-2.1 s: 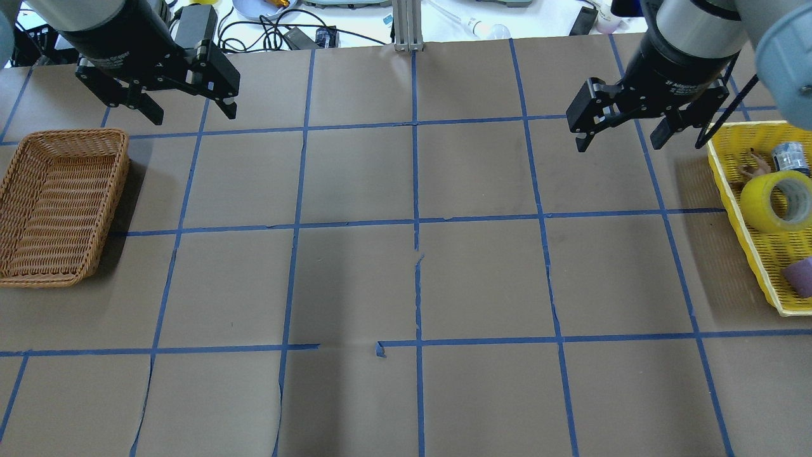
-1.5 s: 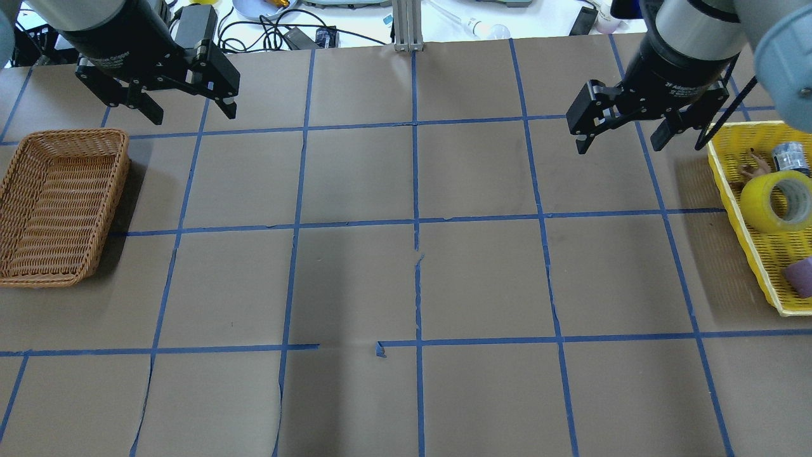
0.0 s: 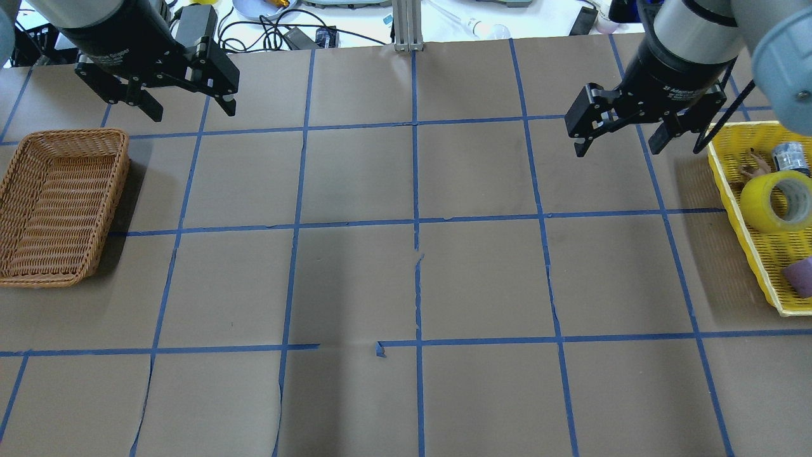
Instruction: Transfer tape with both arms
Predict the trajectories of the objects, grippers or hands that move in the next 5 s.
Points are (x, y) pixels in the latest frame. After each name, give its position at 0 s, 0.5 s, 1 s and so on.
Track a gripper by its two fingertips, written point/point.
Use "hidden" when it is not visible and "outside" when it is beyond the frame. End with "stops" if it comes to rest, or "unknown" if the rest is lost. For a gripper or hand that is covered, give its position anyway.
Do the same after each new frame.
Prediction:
yellow tape roll: (778, 202) (778, 202) (778, 202) (778, 202) (778, 202) (778, 202) (778, 198) (791, 187) (783, 179) (698, 170) (588, 182)
robot's right gripper: (580, 151)/(649, 149) (584, 159)/(652, 157) (649, 128)/(718, 132) (757, 115)/outside (771, 154)/outside (761, 172)/(803, 187) (755, 171)/(779, 181) (770, 168)/(780, 173) (775, 159)/(787, 164) (629, 143)/(639, 149) (465, 153)/(472, 161)

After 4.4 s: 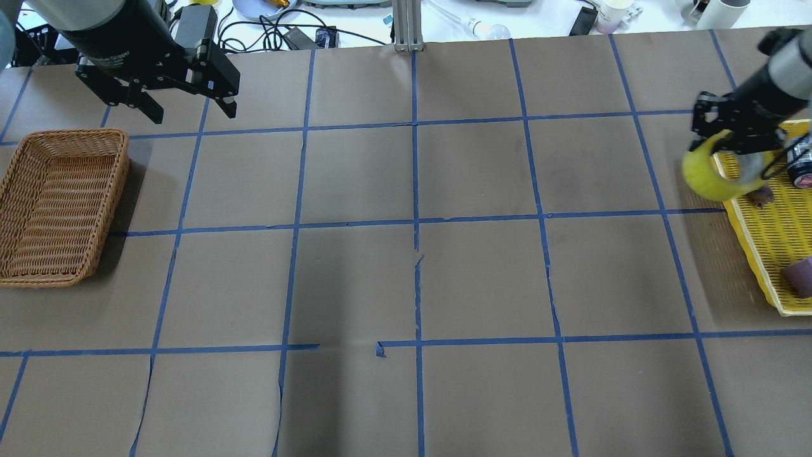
yellow tape roll: (723, 168) (613, 180) (503, 192) (419, 203) (411, 211) (410, 212) (410, 212) (410, 212) (410, 212) (405, 215) (387, 195)
robot's left gripper: (164, 118)/(231, 111) (164, 118)/(231, 112) (164, 119)/(232, 112) (160, 121)/(227, 115) (167, 125)/(232, 119) (189, 128)/(246, 123) (257, 142)/(301, 137) (321, 166)/(366, 162) (352, 193)/(397, 190) (365, 218)/(395, 216) (376, 213)/(386, 212)
robot's right gripper: (668, 145)/(679, 151) (495, 150)/(502, 158) (413, 167)/(418, 176) (406, 181)/(410, 189) (396, 185)/(403, 198) (404, 147)/(430, 180) (484, 110)/(535, 132) (515, 117)/(576, 122) (532, 114)/(593, 114) (540, 118)/(604, 118) (541, 121)/(605, 121)

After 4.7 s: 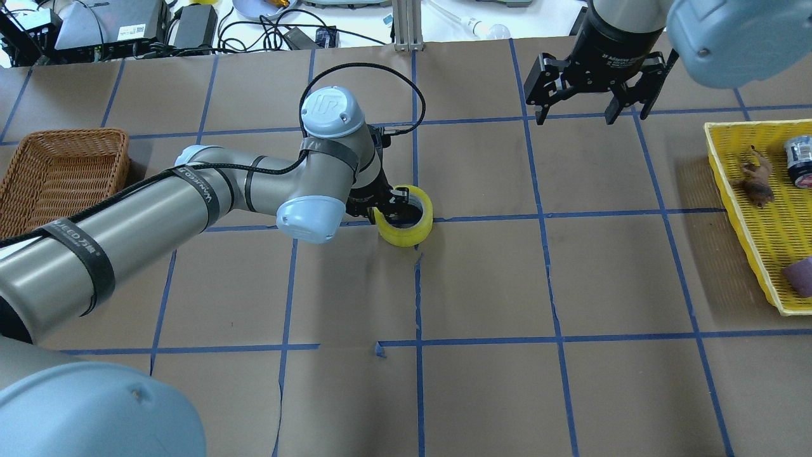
yellow tape roll: (403, 216) (380, 185) (347, 159) (216, 175) (84, 192) (44, 203) (53, 207) stops
robot's left gripper: (371, 219)/(390, 218) (372, 201)/(382, 200) (290, 142)/(300, 141) (117, 141)/(127, 142) (13, 178)/(21, 181) (15, 194)/(23, 198) (14, 168)/(43, 179) (63, 132)/(98, 141) (130, 117)/(180, 119) (190, 112)/(251, 107) (187, 124)/(256, 117)

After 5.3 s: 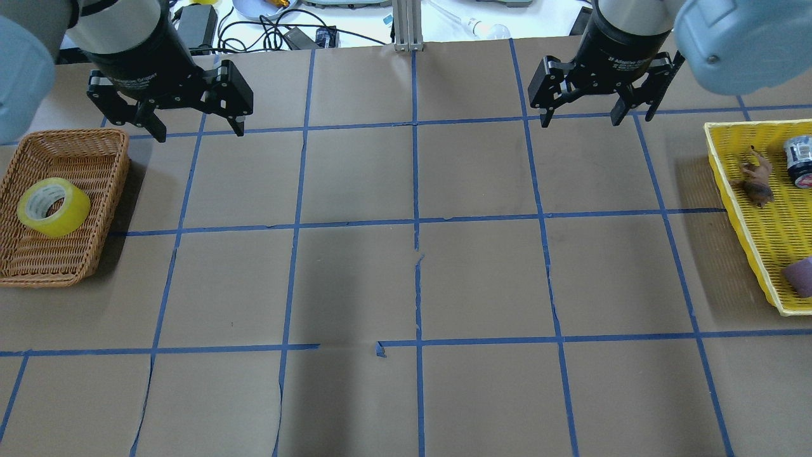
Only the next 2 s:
robot's left gripper: (168, 136)/(239, 129) (165, 136)/(236, 128) (168, 126)/(240, 117) (167, 117)/(238, 107) (167, 112)/(239, 101)

